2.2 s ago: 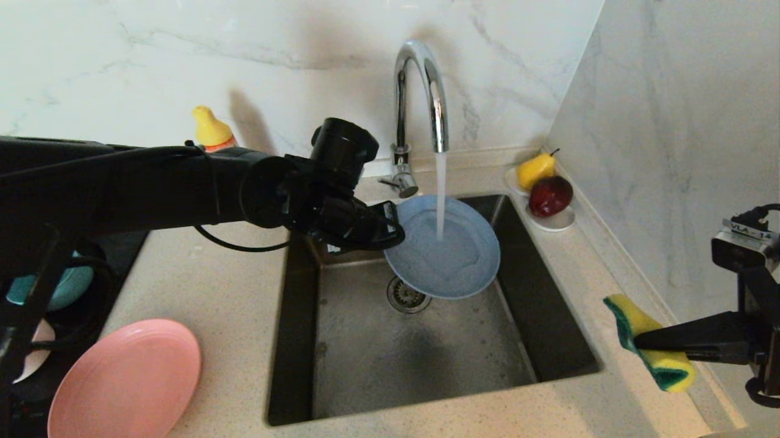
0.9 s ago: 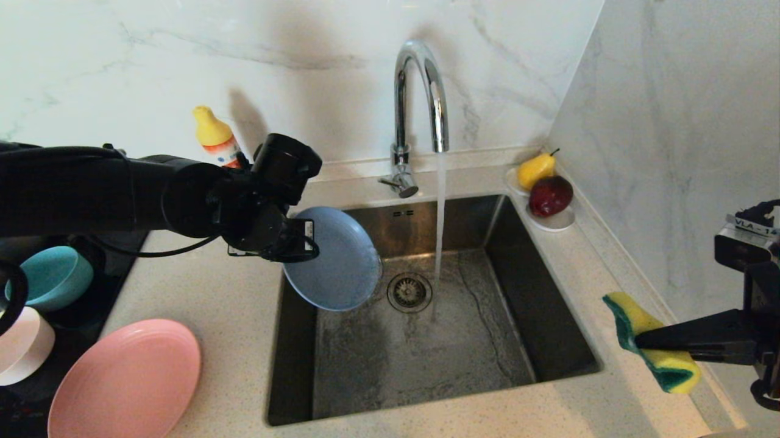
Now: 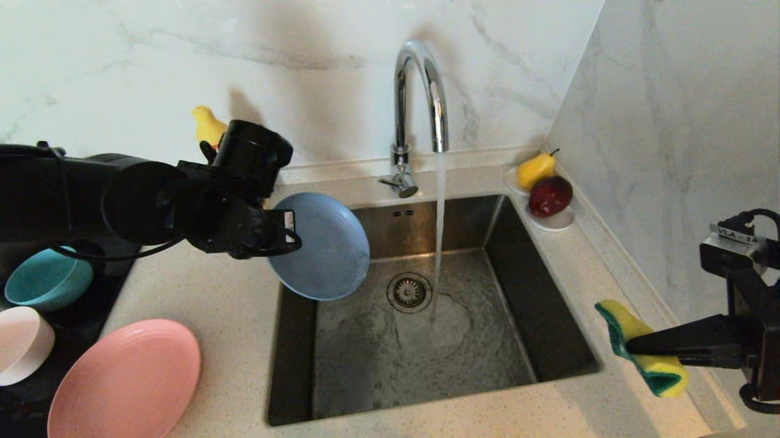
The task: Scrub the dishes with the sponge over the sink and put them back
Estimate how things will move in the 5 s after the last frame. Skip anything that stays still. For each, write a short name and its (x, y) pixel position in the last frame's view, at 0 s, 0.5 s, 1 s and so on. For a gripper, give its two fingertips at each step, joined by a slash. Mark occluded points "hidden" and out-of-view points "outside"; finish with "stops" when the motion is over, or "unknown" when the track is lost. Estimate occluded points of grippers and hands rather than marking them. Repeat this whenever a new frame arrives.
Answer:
blue plate: (316, 246) (338, 272) (352, 305) (358, 323) (362, 335) (362, 336) (366, 336) (365, 340) (363, 343) (366, 349) (369, 354)
yellow and green sponge: (641, 349) (631, 363) (563, 389) (501, 387) (443, 375) (405, 363) (384, 361) (365, 382) (348, 405) (348, 392) (360, 360)
robot's left gripper: (262, 234)/(262, 234) (272, 253)/(273, 253) (280, 283)/(281, 283) (291, 289)/(292, 289) (291, 302)/(292, 302) (290, 296)/(291, 297) (295, 297)/(296, 298) (297, 302)/(297, 302) (296, 305)/(297, 305) (297, 312)/(298, 313) (300, 313)/(301, 314)
robot's right gripper: (633, 346)/(633, 347) (621, 359)/(621, 360) (559, 401)/(559, 402) (474, 391)/(475, 392) (427, 376)/(428, 376) (398, 362)/(399, 362) (380, 363)/(381, 363) (359, 378)/(360, 378) (341, 413)/(343, 413) (341, 396)/(342, 396) (357, 357)/(358, 357)

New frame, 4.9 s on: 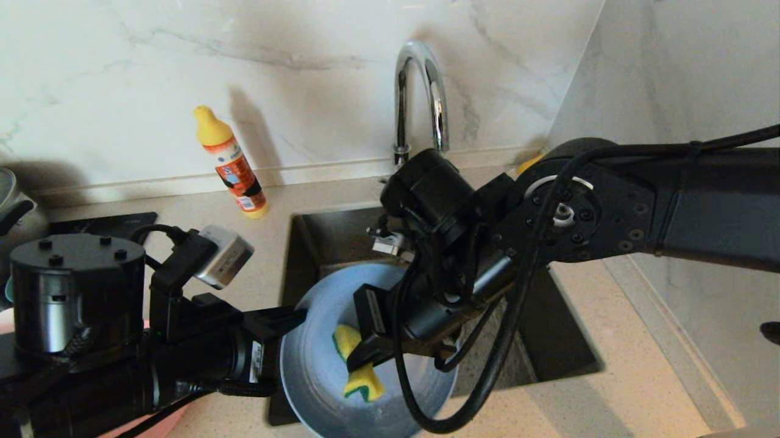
yellow and green sponge: (357, 364) (381, 336) (407, 339) (408, 366) (387, 387) (362, 396) (359, 375) (383, 339) (404, 348) (420, 379) (386, 409)
robot's right gripper: (354, 361)/(356, 362) (378, 333)/(380, 333) (405, 339)/(406, 339) (406, 366)/(407, 367) (380, 405)/(381, 406) (352, 402)/(353, 402) (350, 376)/(351, 377) (381, 334)/(382, 334) (414, 335)/(415, 336) (423, 379)/(424, 379) (380, 409)/(382, 409)

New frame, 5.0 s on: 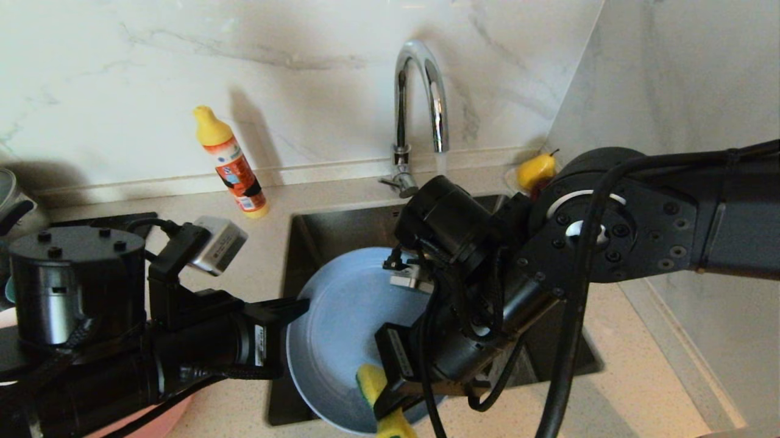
blue plate: (375, 341) (386, 332) (400, 298) (411, 280) (430, 276) (430, 285) (375, 269) (321, 247) (286, 246) (255, 252) (196, 246)
yellow and green sponge: (386, 409) (406, 353) (553, 262) (638, 277) (665, 313) (670, 319) (668, 321) (665, 335) (662, 347) (660, 357) (646, 363)
robot's left gripper: (303, 303)/(303, 304) (311, 303)/(312, 303) (334, 275)/(335, 275) (355, 266)/(355, 266) (381, 261)/(382, 261) (385, 271)/(386, 271) (327, 258)/(328, 258) (259, 241)/(260, 240) (239, 224)/(240, 224) (192, 246)/(193, 246) (130, 253)/(131, 253)
robot's right gripper: (380, 409)/(382, 409) (387, 362)/(389, 362) (548, 239)/(549, 240) (640, 282)/(641, 283) (657, 310)/(657, 311) (662, 316)/(663, 317) (660, 318)/(660, 319) (656, 336)/(656, 337) (655, 343)/(655, 344) (653, 355)/(653, 357) (638, 359)/(639, 360)

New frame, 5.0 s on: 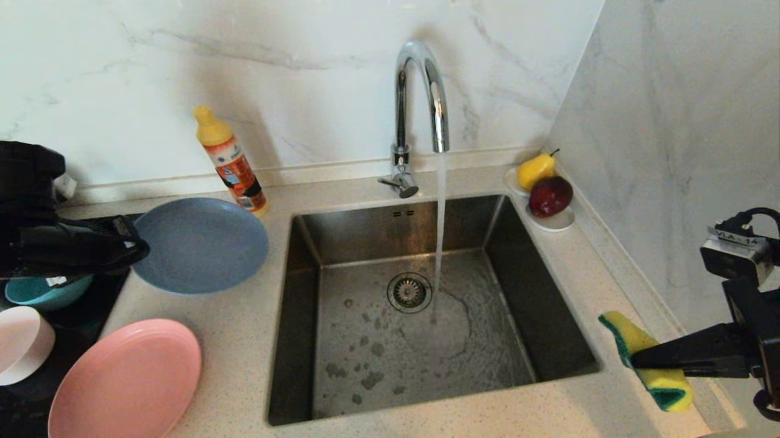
blue plate: (196, 246) (172, 254) (172, 260) stops
pink plate: (124, 387) (124, 387) (124, 387) (124, 387) (124, 387) (124, 387) (124, 387) (125, 387) (129, 385) (145, 379) (158, 376)
yellow and green sponge: (646, 363) (631, 363) (626, 369) (624, 367) (613, 356) (611, 367) (607, 370) (603, 373) (601, 376) (597, 375) (597, 371)
robot's left gripper: (130, 253)/(131, 253) (104, 266)/(105, 266) (101, 278)/(117, 268) (74, 292)/(119, 264) (54, 360)/(80, 349) (54, 375)/(55, 374) (35, 392)/(81, 368) (48, 403)/(109, 366) (63, 408)/(126, 365) (76, 400)/(139, 357) (94, 394)/(127, 372)
robot's right gripper: (638, 359)/(639, 360) (623, 361)/(624, 362) (620, 367)/(621, 368) (619, 366)/(620, 367) (608, 356)/(608, 357) (606, 366)/(606, 367) (601, 369)/(602, 370) (598, 372)/(599, 373) (597, 377)/(598, 377) (593, 377)/(594, 378) (592, 370)/(593, 371)

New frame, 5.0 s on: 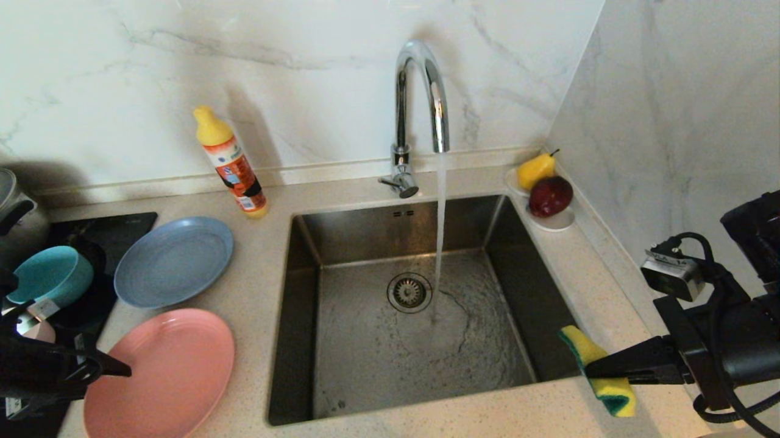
pink plate: (158, 376) (177, 353) (173, 353) (174, 367) (211, 358) (283, 315) (367, 285) (414, 291) (446, 307) (405, 313) (351, 302)
yellow and green sponge: (597, 371) (596, 371) (596, 371) (599, 373) (598, 374) (606, 366) (615, 347) (637, 338) (647, 353) (642, 361) (635, 370)
robot's left gripper: (94, 394)/(127, 372) (112, 391)/(113, 390) (102, 385)/(103, 384) (98, 400)/(99, 399) (134, 372)/(135, 372) (208, 320)/(209, 320) (303, 287)/(304, 287) (356, 288)/(356, 288) (388, 298)/(389, 298) (352, 307)/(353, 307) (290, 293)/(291, 293)
robot's right gripper: (592, 370)/(593, 371) (591, 370)/(591, 370) (591, 370)/(591, 371) (593, 372)/(593, 372) (593, 373)/(594, 373) (601, 365)/(601, 366) (608, 343)/(608, 344) (629, 335)/(630, 336) (638, 349)/(638, 350) (632, 360)/(632, 361) (626, 367)/(627, 368)

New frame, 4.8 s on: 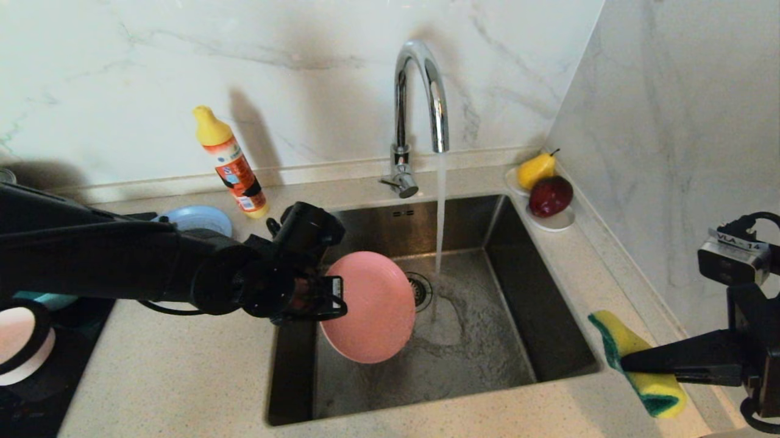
pink plate: (367, 307) (328, 295) (325, 295) (325, 340) (329, 363) (339, 376) (346, 384) (346, 387) (346, 390) (349, 381) (351, 371)
yellow and green sponge: (637, 364) (632, 380) (629, 385) (566, 415) (472, 424) (397, 429) (357, 435) (347, 436) (338, 437) (333, 427) (331, 416)
robot's left gripper: (317, 300)/(317, 300) (270, 290)/(271, 290) (258, 286)/(259, 286) (241, 330)/(242, 330) (242, 337)/(243, 337) (258, 347)/(259, 348) (261, 357)/(262, 357) (261, 360)/(261, 361) (260, 361)/(261, 361) (262, 365)/(262, 365) (261, 368)/(262, 368)
robot's right gripper: (628, 362)/(629, 363) (623, 378)/(623, 379) (621, 380)/(621, 381) (568, 424)/(568, 425) (461, 435)/(462, 435) (387, 437)/(388, 437) outside outside outside outside/(328, 437) (342, 399)/(343, 399)

